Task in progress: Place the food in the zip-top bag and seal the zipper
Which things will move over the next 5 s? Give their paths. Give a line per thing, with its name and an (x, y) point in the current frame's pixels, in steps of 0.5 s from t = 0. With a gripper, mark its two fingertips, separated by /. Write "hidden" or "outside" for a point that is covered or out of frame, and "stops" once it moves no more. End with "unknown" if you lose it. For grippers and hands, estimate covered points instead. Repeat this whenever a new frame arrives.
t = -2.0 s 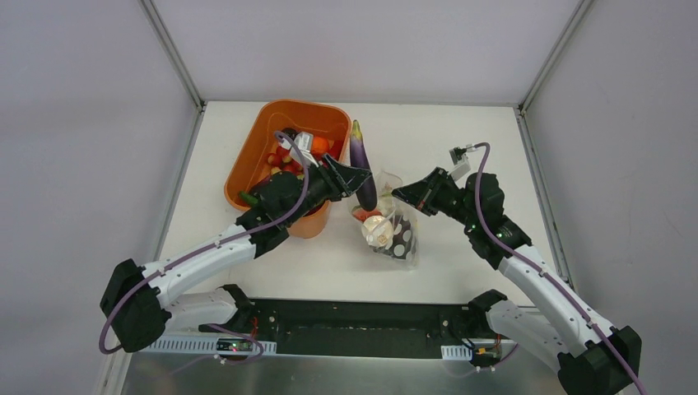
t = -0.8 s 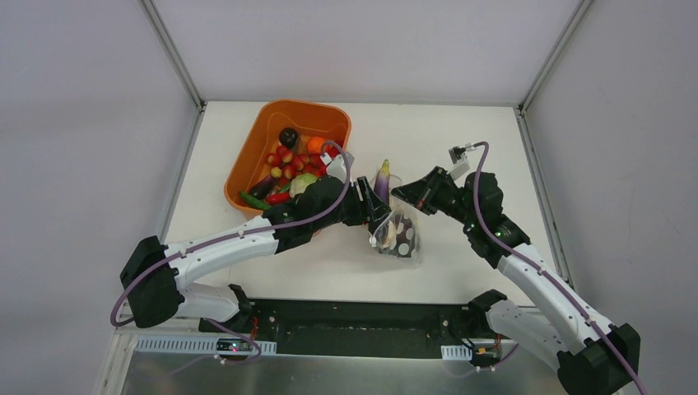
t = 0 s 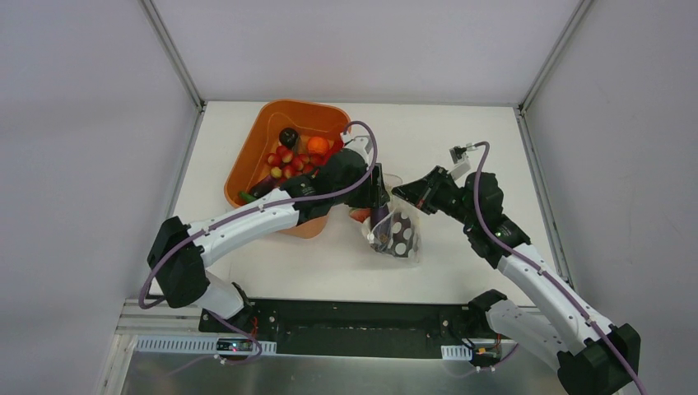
robot's left gripper: (373, 195)/(388, 197) (380, 200)/(390, 201) (382, 206)/(396, 208) (368, 192)/(384, 195) (378, 190)/(384, 191) (384, 197)/(388, 198) (393, 201)/(397, 202) (382, 205)/(397, 207) (352, 184)/(374, 191) (352, 199)/(362, 202) (367, 194)/(367, 194)

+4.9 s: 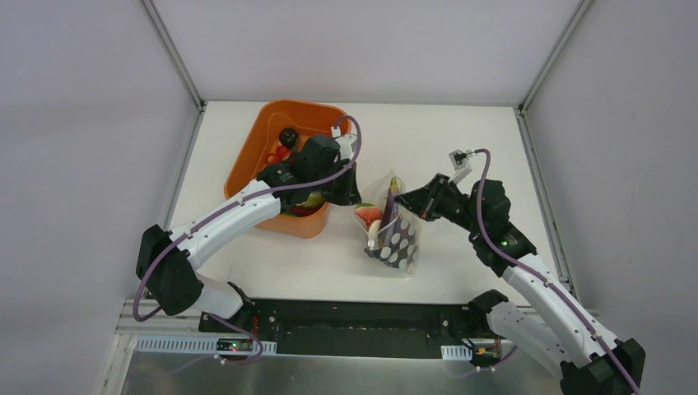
purple eggplant: (389, 212) (392, 207) (389, 207) (389, 208) (398, 204) (397, 197) (398, 194) stops
clear polka-dot zip-top bag: (388, 226) (383, 214) (377, 211) (377, 212) (385, 210) (383, 205) stops
robot's left gripper: (362, 200)/(362, 200) (382, 191)/(382, 191) (385, 196)/(385, 196) (373, 192)/(373, 192) (380, 185)/(380, 185) (376, 181)/(376, 181) stops
robot's right gripper: (395, 197)/(395, 197) (389, 189)/(389, 189) (385, 182)/(386, 182) (383, 195)/(383, 194) (383, 192)/(397, 189) (412, 207)/(429, 201) (406, 226)/(420, 214) (405, 222)/(416, 212) (395, 230)/(407, 217) (396, 222)/(406, 214) (400, 217)/(407, 212)

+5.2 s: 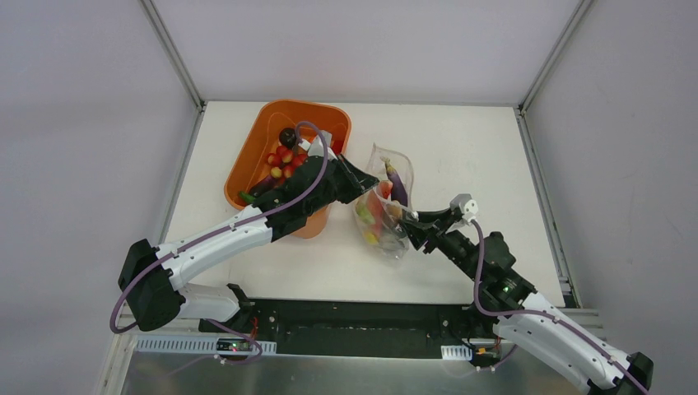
purple eggplant: (398, 191) (397, 191) (395, 191) (394, 191) (387, 196) (380, 212) (371, 232) (364, 245) (357, 247) stops
clear polka-dot zip-top bag: (385, 204) (383, 204) (382, 204) (382, 204) (384, 214) (384, 230) (384, 248) (385, 260) (384, 267) stops
robot's left gripper: (378, 179)/(378, 179) (378, 179)/(378, 179) (378, 180)/(378, 180) (378, 179)/(378, 179) (361, 182)/(380, 176) (316, 168)/(346, 177) (295, 172)/(326, 190) (341, 189)/(361, 216) (386, 195)/(391, 224) (392, 217)/(392, 241) (401, 225)/(403, 236)
robot's right gripper: (398, 219)/(406, 213) (399, 220)/(404, 215) (399, 221)/(401, 219) (401, 220)/(401, 220) (402, 220)/(402, 220) (394, 220)/(394, 220) (395, 244)/(395, 244) (388, 235)/(388, 235) (390, 246)/(390, 246) stops

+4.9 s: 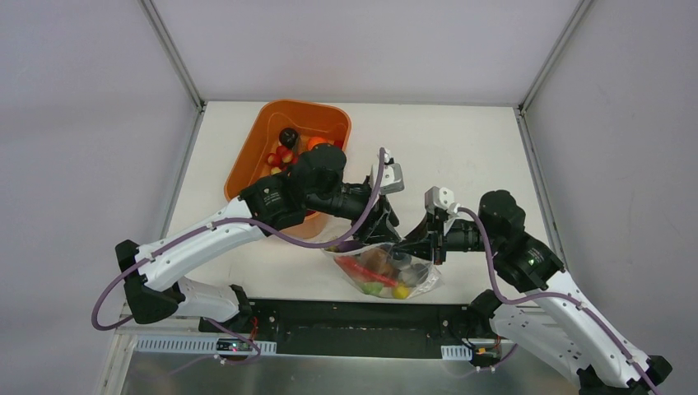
clear polka-dot zip-top bag: (382, 267) (383, 265) (384, 263) (385, 261) (385, 260) (380, 258) (373, 257) (373, 258) (374, 259) (372, 258) (372, 252)
robot's left gripper: (401, 224)/(402, 238) (401, 229)/(401, 230) (402, 228)/(403, 239) (402, 231)/(403, 233) (398, 232)/(399, 234) (388, 233)/(388, 234) (396, 228)/(396, 230) (398, 232)/(398, 234) (395, 232)/(395, 234) (384, 232)/(384, 234) (368, 234)/(368, 235)
robot's right gripper: (392, 247)/(392, 247) (393, 243)/(393, 243) (393, 243)/(393, 243) (393, 242)/(393, 242) (395, 238)/(395, 238) (395, 237)/(395, 237) (393, 240)/(395, 229) (394, 237)/(397, 224) (394, 230)/(394, 230) (398, 223)/(398, 223) (406, 213)/(406, 213)

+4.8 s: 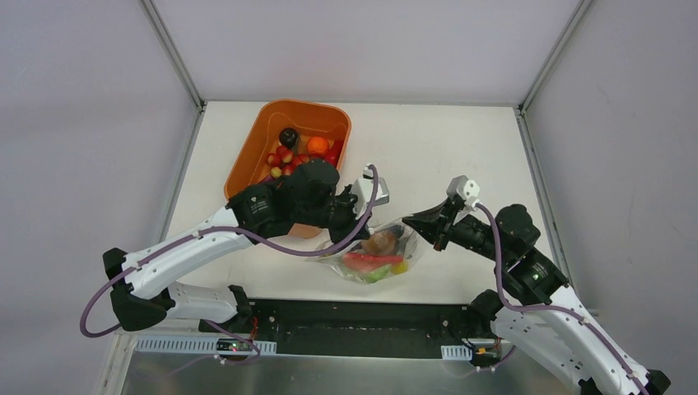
purple eggplant: (351, 242) (351, 240) (354, 239) (357, 240) (358, 240) (360, 239) (363, 237) (366, 235) (369, 233) (372, 231) (379, 222)
clear polka-dot zip-top bag: (373, 253) (371, 249) (371, 254) (373, 259) (375, 256) (377, 254) (379, 252) (382, 250) (384, 248) (385, 246) (390, 239)
robot's left gripper: (371, 234)/(371, 236) (366, 233)/(366, 235) (384, 231)/(385, 233) (386, 236)/(386, 238) (385, 239)/(385, 240) (377, 235)/(377, 236) (365, 234)/(365, 236) (355, 235)/(355, 237) (345, 234)/(345, 236) (332, 232)/(333, 233) (317, 209)/(338, 235)
robot's right gripper: (404, 216)/(404, 216) (406, 214)/(406, 214) (398, 230)/(407, 206) (398, 238)/(400, 227) (397, 235)/(397, 235) (401, 228)/(401, 228) (402, 224)/(402, 224) (404, 221)/(404, 221) (406, 220)/(406, 220) (407, 219)/(407, 219) (410, 204)/(410, 204)

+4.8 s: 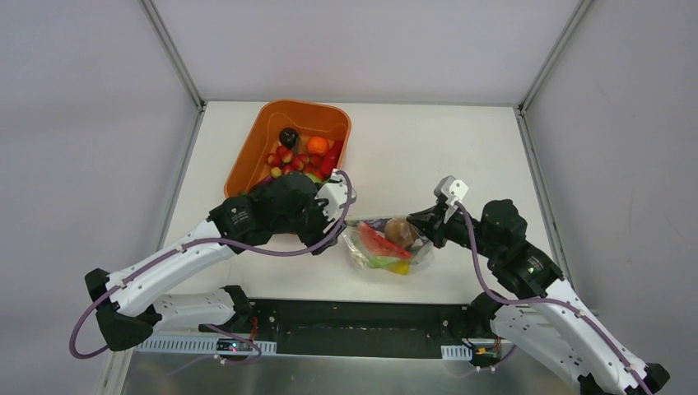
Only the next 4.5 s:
purple eggplant: (375, 226) (387, 215) (399, 205) (358, 227) (355, 227) (358, 222) (355, 224) stops
clear polka-dot zip-top bag: (387, 243) (396, 231) (405, 218) (380, 233) stops
robot's left gripper: (325, 219)/(337, 240) (319, 198)/(342, 224) (321, 201)/(344, 226) (321, 202)/(345, 226) (314, 197)/(341, 218) (285, 187)/(319, 200) (241, 189)/(278, 190) (211, 193)/(246, 182) (201, 207)/(234, 189) (197, 209)/(230, 191)
robot's right gripper: (408, 216)/(408, 216) (421, 173)/(421, 173) (402, 213)/(403, 212) (389, 217)/(406, 201) (371, 229)/(388, 222) (389, 222)/(413, 216) (425, 187)/(458, 189) (446, 172)/(475, 185) (449, 169)/(475, 185) (441, 172)/(466, 185)

